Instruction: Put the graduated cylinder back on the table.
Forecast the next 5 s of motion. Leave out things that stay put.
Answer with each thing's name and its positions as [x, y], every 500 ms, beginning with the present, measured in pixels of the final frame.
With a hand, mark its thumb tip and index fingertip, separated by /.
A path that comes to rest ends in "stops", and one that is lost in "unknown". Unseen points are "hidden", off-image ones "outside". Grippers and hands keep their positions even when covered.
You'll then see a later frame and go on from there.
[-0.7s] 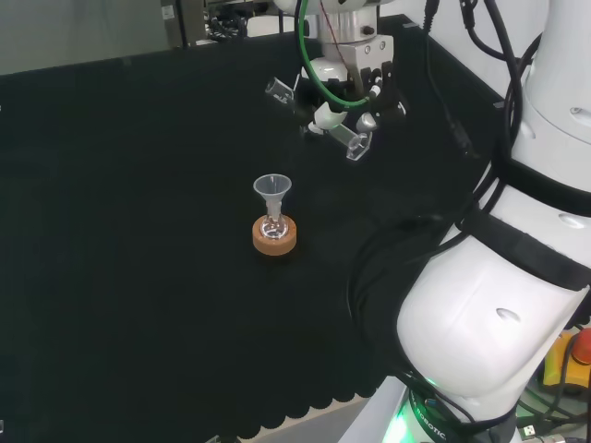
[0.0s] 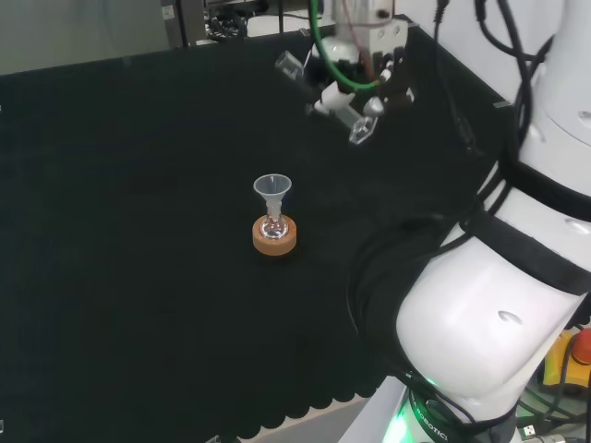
clear glass graduated cylinder: [325, 97] [320, 66] [307, 75] [296, 105] [296, 108] [295, 111] [294, 114] stops
five-fingered robot hand: [315, 108]/[307, 84] [311, 77]/[304, 52] [300, 85]/[293, 61] [289, 112]/[284, 92] [288, 115]/[283, 96] [286, 118]/[282, 99] [285, 122]/[282, 102] [284, 125]/[281, 106] [285, 124]/[282, 102] [288, 121]/[283, 94] [290, 119]/[284, 89]

